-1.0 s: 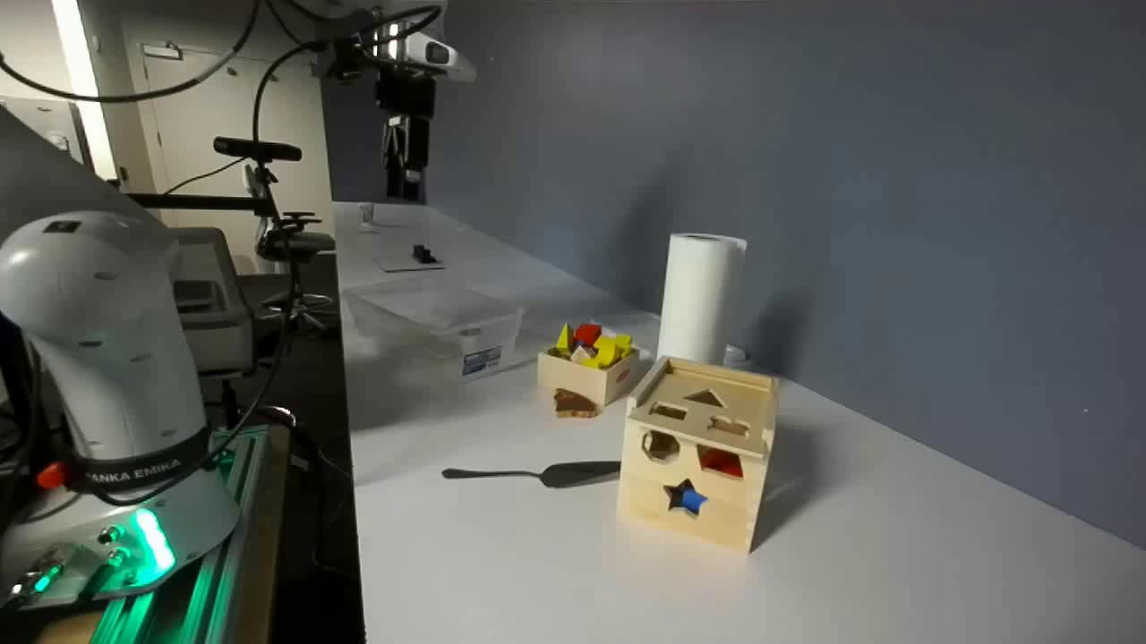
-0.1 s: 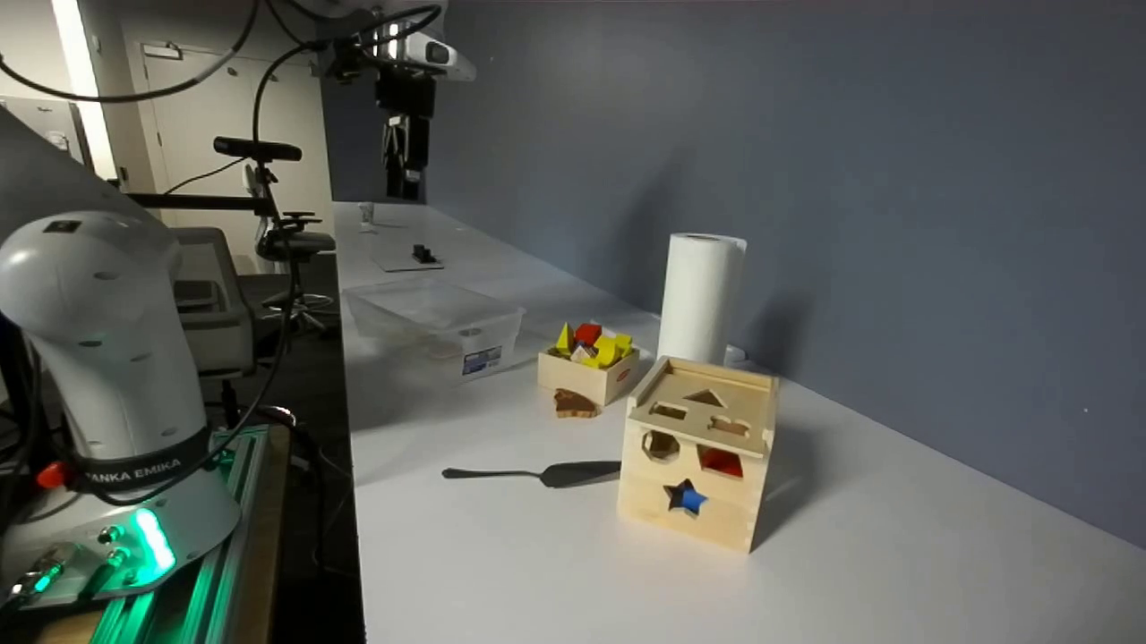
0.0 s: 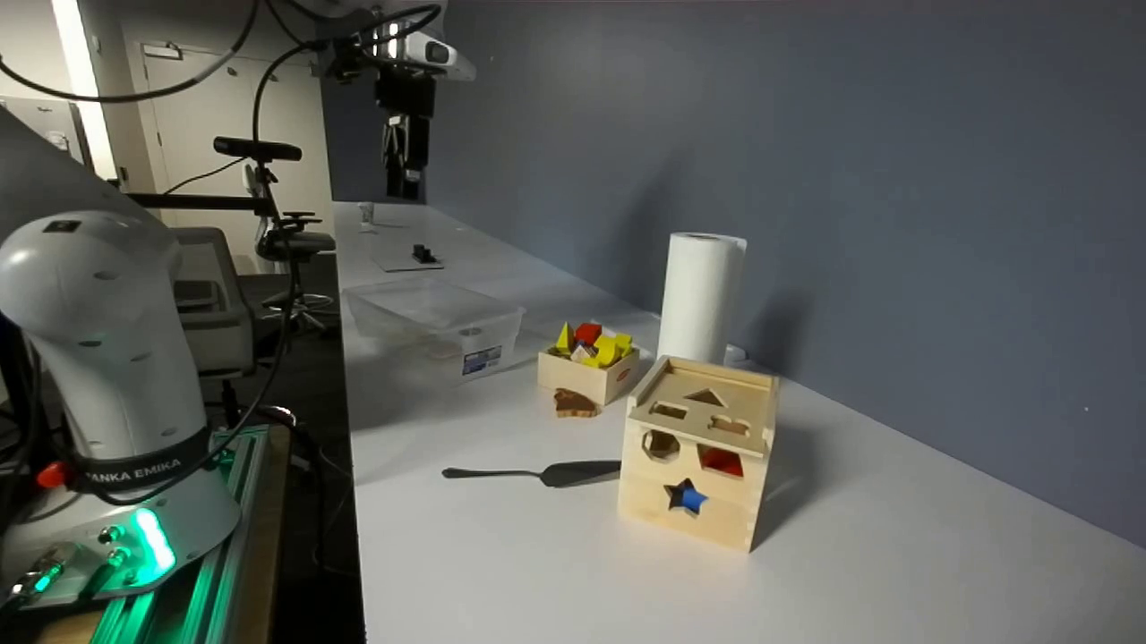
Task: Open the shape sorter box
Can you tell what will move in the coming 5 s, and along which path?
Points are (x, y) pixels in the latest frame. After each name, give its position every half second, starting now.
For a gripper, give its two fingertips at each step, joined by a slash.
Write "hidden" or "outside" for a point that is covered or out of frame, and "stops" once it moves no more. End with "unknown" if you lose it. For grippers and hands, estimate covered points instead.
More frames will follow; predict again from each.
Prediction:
gripper: (411, 199)/(397, 198) (464, 207)/(451, 208) (525, 247)/(522, 244) (569, 296)/(576, 289) (637, 316)/(637, 316) (671, 340)/(671, 340) (678, 349)/(678, 349) (683, 362)/(684, 362) (687, 372)/(687, 372) (684, 371)/(685, 370) (698, 378)/(698, 377)

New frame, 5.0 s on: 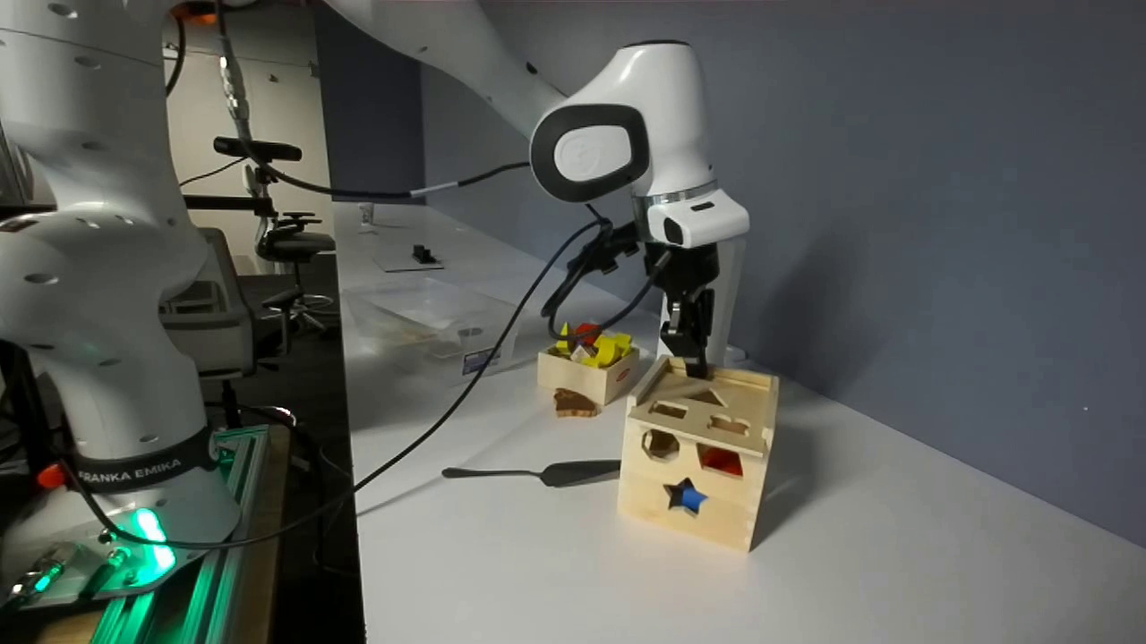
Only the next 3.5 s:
wooden shape sorter lid: (707, 404) (707, 404) (703, 416) (699, 425) stops
gripper: (698, 378)/(698, 377) (703, 387)/(704, 387) (681, 395)/(680, 395) (689, 395)/(689, 394) (697, 387)/(697, 387) (673, 355)/(673, 355) (629, 322)/(625, 316) (587, 277)/(571, 267)

